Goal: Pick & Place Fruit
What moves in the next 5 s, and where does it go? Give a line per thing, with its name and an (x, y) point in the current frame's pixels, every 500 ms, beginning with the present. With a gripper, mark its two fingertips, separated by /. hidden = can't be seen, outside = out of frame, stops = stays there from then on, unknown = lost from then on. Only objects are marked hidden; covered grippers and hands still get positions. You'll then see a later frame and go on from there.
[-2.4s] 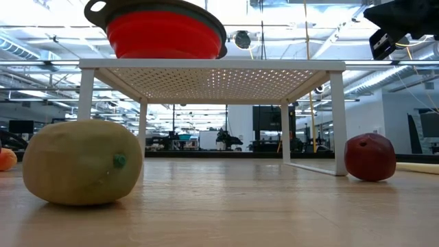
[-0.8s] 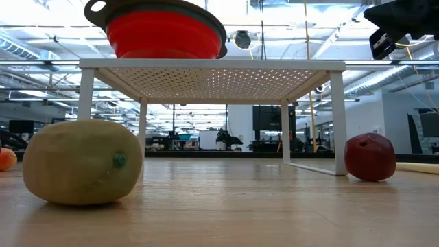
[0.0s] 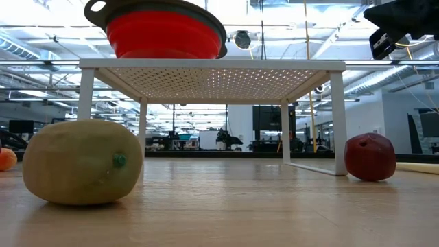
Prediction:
brown kiwi: (82, 163) (82, 163) (82, 163) (82, 163) (82, 163) (84, 162) (86, 148) hidden hidden hidden hidden
left gripper: outside outside (1, 91)/(169, 75) (0, 143)/(145, 125) (0, 177)/(150, 157) (5, 198)/(148, 177) (15, 188)/(138, 167) outside outside outside outside

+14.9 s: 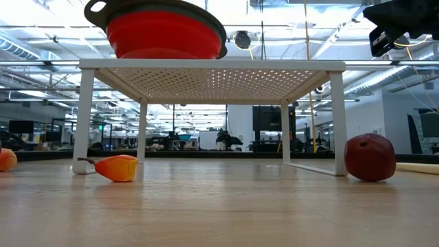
left gripper: outside outside outside outside (0, 138)/(0, 135) (0, 161)/(0, 158) (0, 167)/(2, 169) (0, 166)/(1, 168) (0, 165)/(1, 166) (0, 165)/(0, 165) outside

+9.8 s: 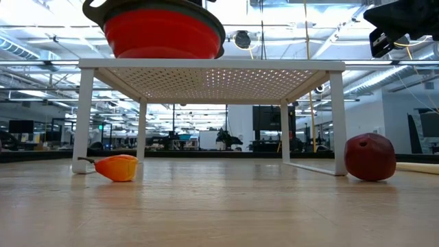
right gripper: (363, 14)/(363, 14) (363, 14)/(363, 14) (363, 14)/(363, 14) (363, 14)/(363, 14) (363, 14)/(363, 14) (367, 5)/(367, 5) outside outside outside outside (367, 38)/(398, 45)

